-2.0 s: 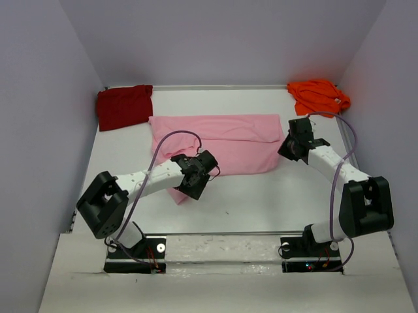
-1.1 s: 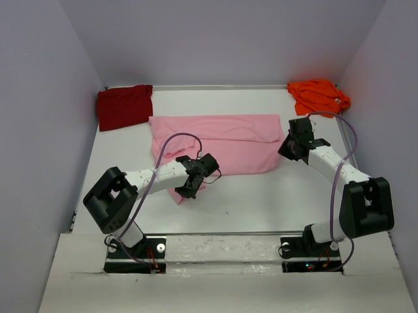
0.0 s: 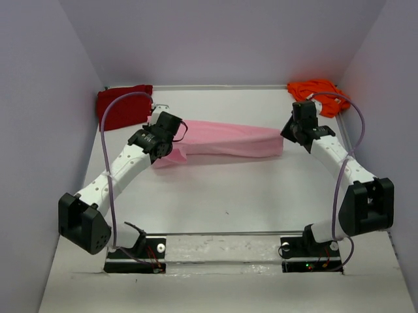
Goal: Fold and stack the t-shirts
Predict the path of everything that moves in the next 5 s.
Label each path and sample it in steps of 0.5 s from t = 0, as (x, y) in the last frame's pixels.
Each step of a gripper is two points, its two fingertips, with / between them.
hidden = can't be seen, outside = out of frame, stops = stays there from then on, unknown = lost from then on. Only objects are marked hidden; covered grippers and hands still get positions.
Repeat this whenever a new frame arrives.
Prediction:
left gripper: (163, 151)/(167, 153) (170, 137)/(174, 138) (160, 136)/(169, 137) (153, 134)/(166, 135) (140, 147)/(162, 147) (149, 155)/(171, 155) (152, 157)/(173, 157) (155, 158)/(175, 159) (157, 160)/(178, 161) (159, 162)/(179, 163) (161, 163)/(181, 164)
right gripper: (281, 134)/(283, 136) (275, 128)/(278, 131) (267, 128)/(283, 135) (254, 128)/(278, 134) (224, 128)/(247, 128) (212, 135)/(235, 133) (233, 130)/(256, 131) (250, 127)/(274, 130) (256, 127)/(278, 132) (261, 129)/(272, 132) (266, 128)/(271, 130)

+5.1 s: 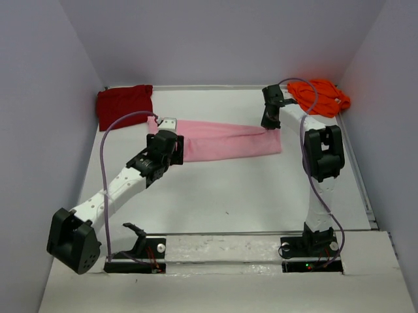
pink t-shirt: (211, 142) (211, 142) (211, 142) (211, 142) (211, 142) (211, 142) (210, 140) (209, 140) (209, 152) (210, 156) (211, 155)
left gripper: (161, 164)/(182, 164) (161, 139)/(180, 139) (158, 139)/(174, 139) (153, 140)/(168, 139) (155, 145)/(171, 144) (159, 145)/(164, 145) (156, 141)/(161, 141) (153, 139)/(156, 140) (155, 151)/(159, 151) (159, 149)/(163, 149) (163, 140)/(167, 140)
right gripper: (266, 128)/(271, 129) (265, 130)/(269, 131) (264, 127)/(269, 128) (264, 126)/(268, 128) (263, 126)/(268, 127) (263, 126)/(268, 127) (267, 130)/(271, 132) (272, 141)/(275, 143) (276, 161)/(278, 163) (276, 163)/(279, 166) (275, 159)/(278, 162)

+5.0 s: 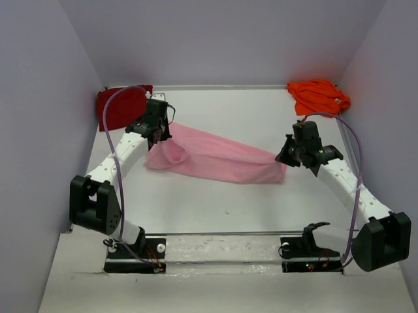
pink t-shirt: (211, 155) (211, 156) (213, 159) (216, 158) (214, 160) (214, 160) (214, 156) (216, 146) (217, 138) stops
left gripper: (163, 140)/(167, 140) (162, 145)/(166, 145) (161, 145)/(165, 145) (157, 143)/(161, 143) (143, 155)/(160, 153) (143, 155)/(161, 152) (144, 153)/(162, 150) (143, 154)/(161, 151) (142, 155)/(159, 153) (148, 155)/(165, 153) (158, 148)/(174, 145)
right gripper: (275, 159)/(278, 162) (274, 174)/(276, 177) (271, 174)/(292, 182) (263, 159)/(285, 166) (251, 154)/(271, 158) (238, 158)/(257, 160) (234, 155)/(251, 156) (234, 139)/(251, 141) (236, 127)/(253, 128) (249, 118)/(270, 123) (251, 134)/(272, 137)

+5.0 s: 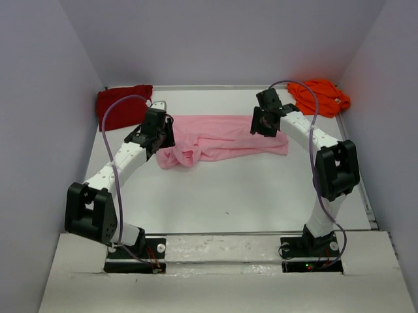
left gripper: (158, 148)/(174, 145) (162, 148)/(178, 145) (168, 150)/(178, 149) (174, 152)/(178, 151) stops
right gripper: (251, 134)/(272, 137) (257, 130)/(278, 134) (257, 130)/(278, 134) (258, 131)/(279, 136) (263, 140)/(285, 145) (270, 140)/(289, 145) (270, 134)/(288, 139) (279, 132)/(298, 138) (277, 130)/(295, 136) (277, 133)/(289, 137) (279, 136)/(283, 139)

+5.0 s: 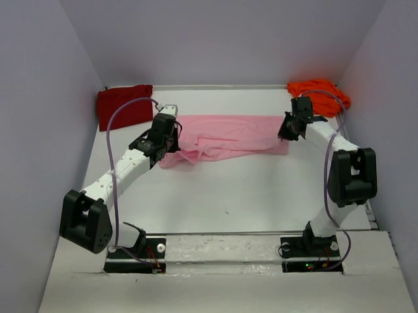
left gripper: (172, 151)/(176, 151) (166, 152)/(170, 151) (158, 148)/(162, 148) (161, 142)/(165, 141) (163, 137)/(167, 136) (163, 133)/(168, 132) (152, 130)/(167, 126) (170, 134)/(187, 131) (180, 140)/(197, 138) (180, 142)/(198, 140) (175, 134)/(193, 132)
right gripper: (279, 136)/(283, 139) (279, 146)/(282, 149) (283, 150)/(286, 153) (281, 145)/(284, 147) (277, 140)/(285, 144) (273, 138)/(287, 144) (272, 129)/(292, 137) (264, 124)/(286, 131) (261, 125)/(283, 131) (259, 132)/(280, 138) (253, 146)/(274, 150)

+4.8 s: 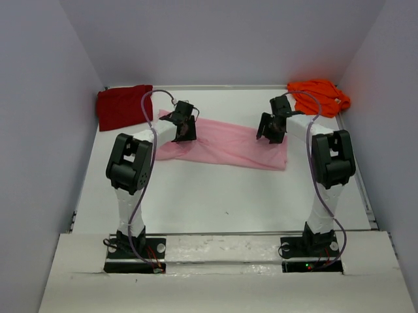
pink t-shirt: (217, 142) (216, 141) (216, 140) (216, 139) (215, 139) (217, 144) (220, 151) stops
left gripper: (178, 142)/(195, 140) (173, 127)/(190, 125) (173, 132)/(190, 130) (173, 136)/(191, 135) (172, 138)/(190, 137) (175, 131)/(192, 130) (182, 125)/(198, 126) (186, 125)/(202, 126) (184, 125)/(200, 126) (182, 125)/(198, 126) (180, 124)/(197, 125)
right gripper: (257, 138)/(278, 143) (249, 154)/(270, 157) (248, 153)/(269, 156) (248, 152)/(269, 155) (246, 154)/(267, 157) (237, 167)/(257, 169) (216, 197)/(236, 194) (203, 209)/(224, 202) (220, 180)/(241, 179) (228, 174)/(249, 173) (229, 175)/(250, 174)

